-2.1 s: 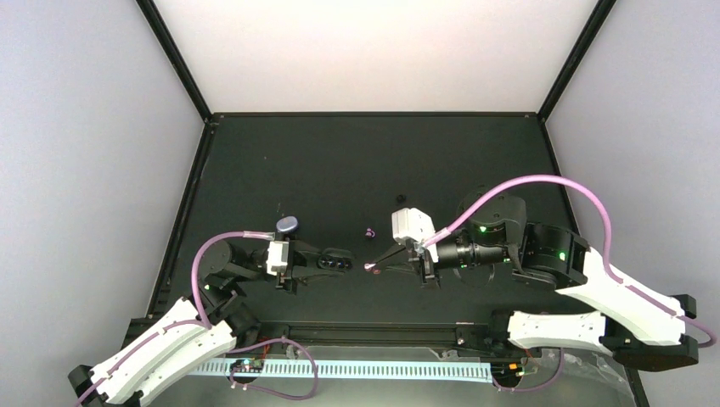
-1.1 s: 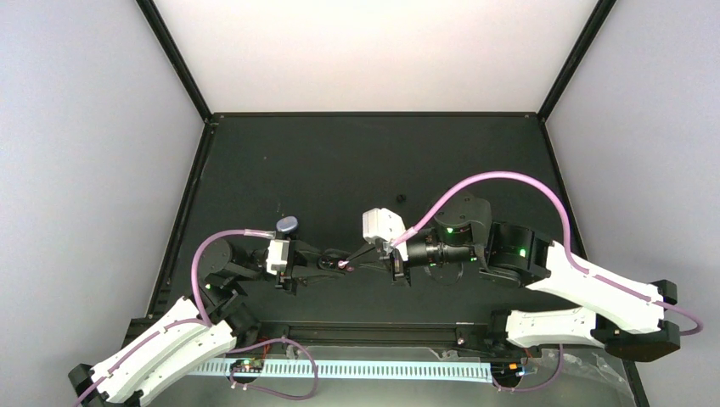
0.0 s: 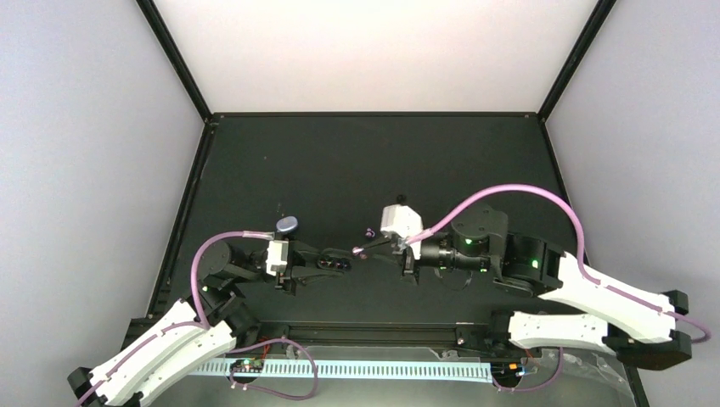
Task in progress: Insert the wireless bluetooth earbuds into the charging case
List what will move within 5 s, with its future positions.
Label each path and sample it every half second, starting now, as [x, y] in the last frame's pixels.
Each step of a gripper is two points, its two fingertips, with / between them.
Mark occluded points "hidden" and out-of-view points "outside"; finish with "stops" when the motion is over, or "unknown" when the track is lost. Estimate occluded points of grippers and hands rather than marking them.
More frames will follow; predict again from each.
purple earbud: [359, 252] [430, 227] [431, 224] [430, 223] [429, 223] [429, 223] hidden hidden hidden hidden hidden
right gripper: [360, 248]/[363, 255] [430, 224]/[432, 233] [432, 219]/[433, 227] [425, 229]/[426, 237] [419, 238]/[419, 247] [412, 246]/[412, 254] [404, 242]/[408, 250] [397, 238]/[403, 246] [397, 239]/[405, 247] [401, 241]/[407, 249] [405, 244]/[409, 250]

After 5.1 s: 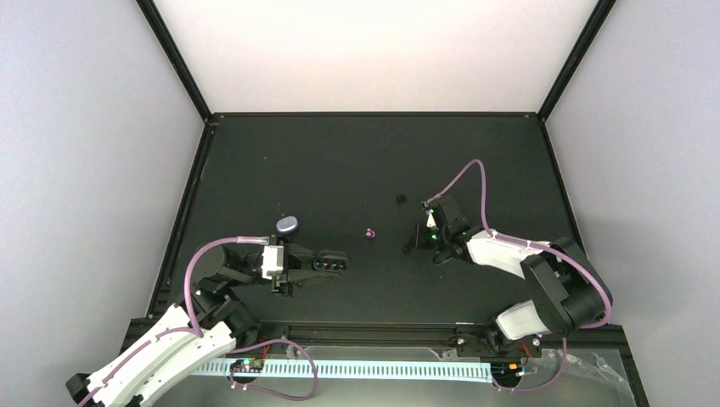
black earbud: [405, 250] [405, 250] [405, 250] [405, 250] [405, 250] [404, 246] [398, 232] [384, 247] [363, 263] [334, 271] hidden
black charging case: [330, 261] [330, 262] [330, 262] [330, 262] [330, 262] [330, 262] [330, 263] [332, 267] [337, 270] stops
left gripper: [324, 255]/[339, 275] [324, 256]/[339, 275] [324, 256]/[339, 275] [324, 256]/[339, 275] [324, 256]/[339, 275] [324, 257]/[339, 276] [324, 257]/[339, 277] [325, 262]/[339, 281] [331, 264]/[341, 283] stops
right gripper: [405, 244]/[409, 251] [403, 244]/[407, 251] [402, 245]/[406, 252] [402, 245]/[406, 252] [403, 246]/[406, 252] [402, 243]/[405, 249] [397, 229]/[399, 235] [382, 245]/[385, 250] [362, 261]/[365, 267] [332, 267]/[335, 274] [328, 266]/[331, 273]

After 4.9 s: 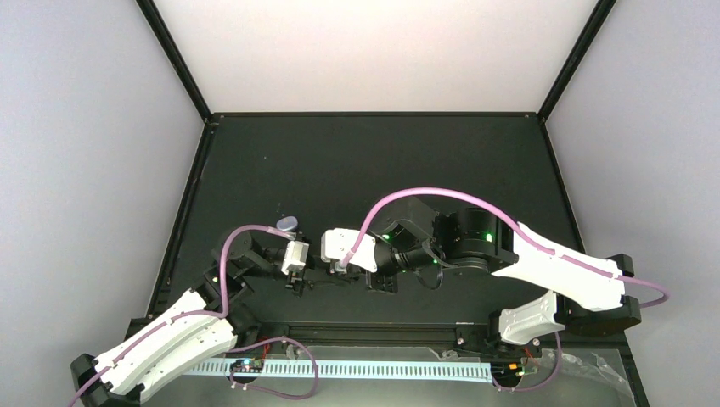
right gripper: [328, 266]/[332, 273] [326, 265]/[330, 272] [326, 266]/[329, 273] [324, 266]/[328, 273] [322, 266]/[325, 273] [321, 266]/[324, 273] [324, 266]/[327, 273] [341, 266]/[344, 274] [360, 272]/[364, 279] [357, 274]/[360, 281] [359, 267]/[361, 275]

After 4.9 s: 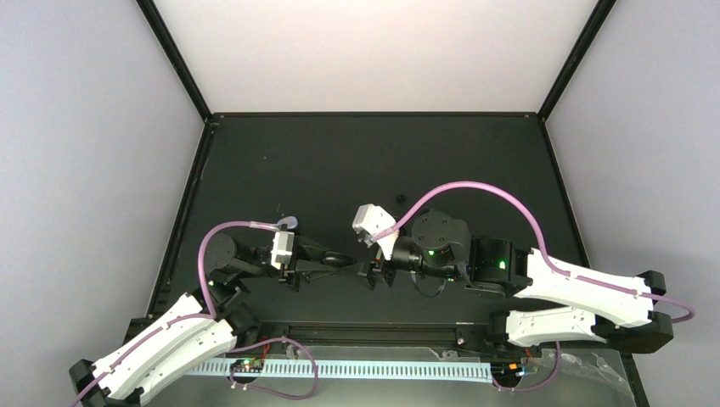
right gripper: [359, 269]/[361, 277] [360, 260]/[362, 267] [361, 257]/[363, 264] [363, 255]/[365, 262] [365, 252]/[367, 259] [376, 216]/[381, 229] [397, 197]/[403, 210] [393, 181]/[401, 188] [389, 184]/[399, 188] [388, 190]/[399, 196] [388, 193]/[399, 200]

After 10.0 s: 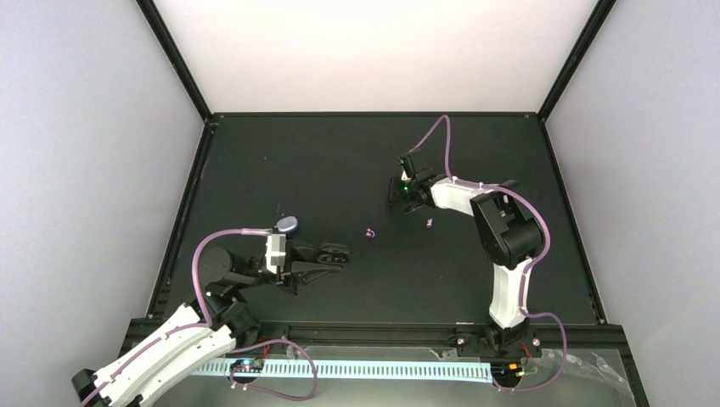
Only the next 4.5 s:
black earbud: [326, 255] [326, 255] [326, 258] [326, 261] [327, 263] [327, 266] stops
black earbud: [390, 203] [389, 203] [395, 202] [403, 200] [395, 215] [371, 248] [352, 267] [351, 272] [351, 277] [342, 287]
black charging case: [333, 253] [333, 253] [333, 255] [334, 258] [334, 261] [335, 264] stops
right gripper: [387, 200]/[391, 206] [386, 200]/[391, 206] [393, 199]/[397, 205] [402, 197]/[405, 204] [394, 213]/[397, 220] [370, 246]/[373, 251] [350, 264]/[354, 271] [350, 269]/[353, 276] [350, 275]/[353, 280] [340, 284]/[344, 290]

